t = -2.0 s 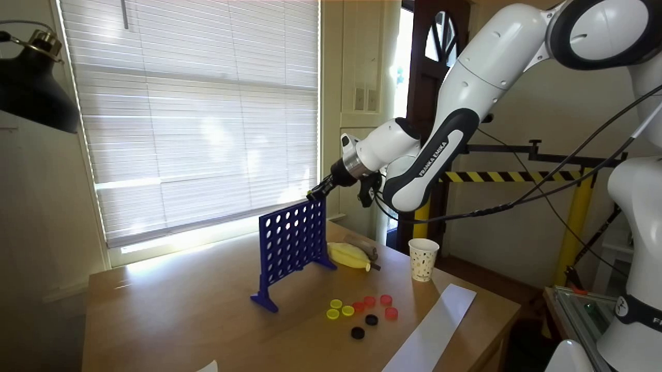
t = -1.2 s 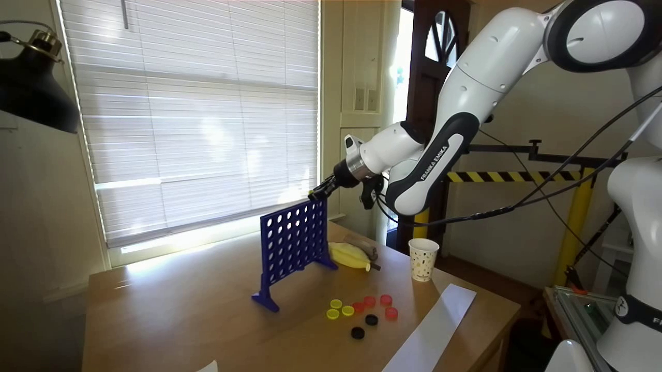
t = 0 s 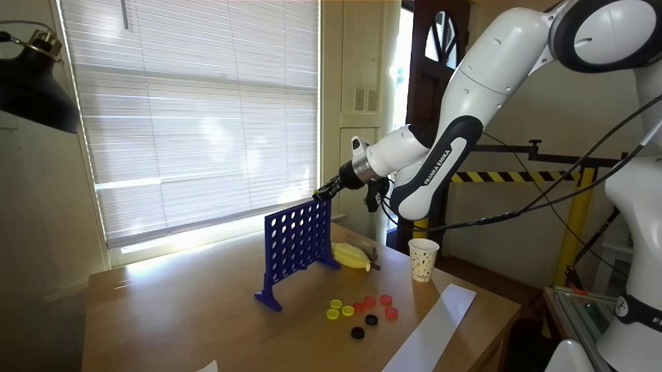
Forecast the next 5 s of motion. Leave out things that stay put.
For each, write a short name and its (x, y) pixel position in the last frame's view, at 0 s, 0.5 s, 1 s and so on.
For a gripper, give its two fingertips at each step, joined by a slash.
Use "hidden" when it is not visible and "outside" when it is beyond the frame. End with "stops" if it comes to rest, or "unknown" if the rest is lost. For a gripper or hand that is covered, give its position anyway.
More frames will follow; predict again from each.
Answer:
yellow disc: (317, 195) (317, 194) (318, 194) (318, 194) (318, 194) (318, 194) (317, 194) (317, 196) (319, 231) (320, 256) (320, 256)
gripper: (319, 193)/(314, 198) (320, 192)/(316, 197) (322, 191)/(317, 196) (321, 192)/(316, 197) (321, 192)/(316, 197) (320, 192)/(315, 197) (319, 192)/(314, 198) (319, 192)/(314, 198) (324, 188)/(313, 199) (326, 185)/(313, 200) (330, 173)/(315, 185)

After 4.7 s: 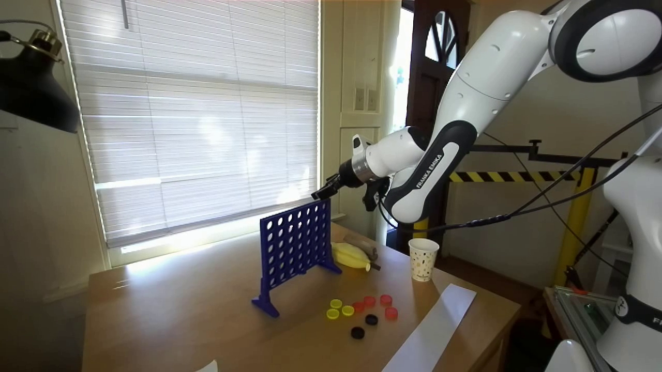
gripper: (327, 182)/(313, 197) (333, 167)/(317, 178) (340, 172)/(325, 181) (350, 181)/(337, 188) (355, 209)/(347, 217) (353, 234)/(348, 247) (348, 243)/(341, 257) (348, 266)/(337, 279) (346, 275)/(335, 291) (339, 282)/(327, 298) (337, 287)/(326, 303)

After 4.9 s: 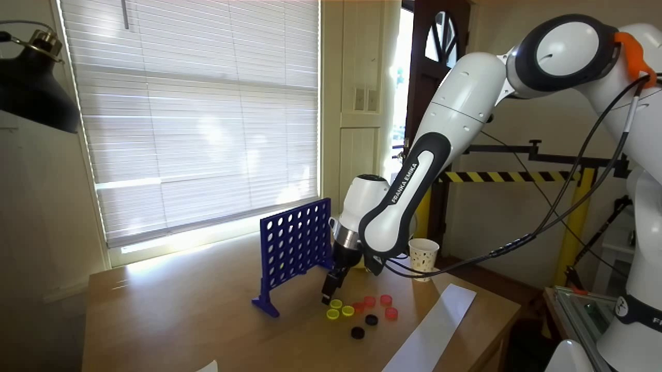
yellow disc: (336, 304) (337, 303) (337, 303) (346, 301) (350, 300) (350, 300) (350, 300) (349, 300) (347, 298) (328, 262) (327, 225)
gripper: (337, 286)/(326, 302) (337, 290)/(327, 305) (334, 297)/(329, 303) (330, 299)/(330, 300) (337, 293)/(330, 303) (351, 288)/(340, 305) (356, 284)/(346, 302) (352, 291)/(346, 304) (348, 294)/(343, 301) (329, 261)/(324, 267) (326, 220)/(321, 226)

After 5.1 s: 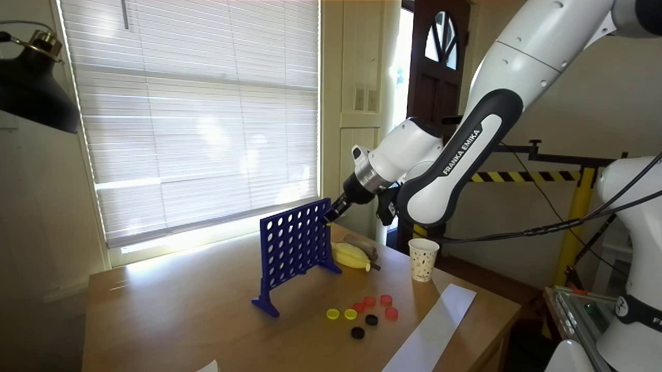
yellow disc: (327, 220) (331, 203) (338, 192) (344, 182) (338, 183) (335, 183) (335, 184) (330, 187) (326, 188) stops
gripper: (327, 216)/(322, 222) (334, 199)/(328, 204) (343, 188)/(337, 193) (348, 179)/(342, 183) (340, 181)/(334, 185) (337, 180)/(331, 184) (340, 181)/(333, 185) (333, 183)/(326, 187) (330, 185)/(324, 188) (328, 185)/(322, 189) (327, 188)/(320, 192)

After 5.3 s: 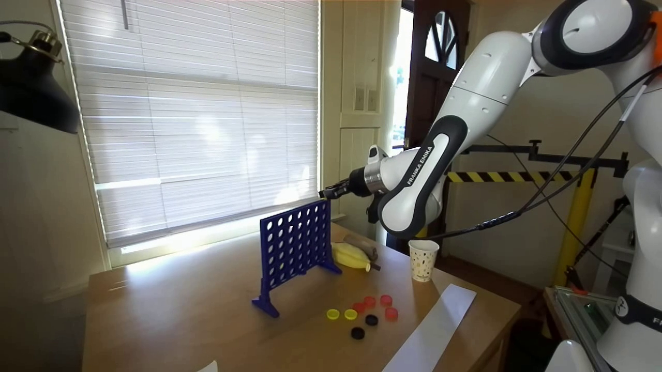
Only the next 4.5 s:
yellow disc: (323, 194) (321, 193) (321, 194) (321, 194) (321, 195) (322, 197) (325, 232) (326, 251) stops
gripper: (326, 191)/(320, 194) (325, 190)/(319, 194) (324, 191)/(318, 195) (324, 191)/(318, 195) (325, 193)/(319, 197) (325, 193)/(319, 197) (330, 190)/(316, 199) (331, 179)/(315, 189) (331, 170)/(314, 177) (335, 184)/(320, 189)

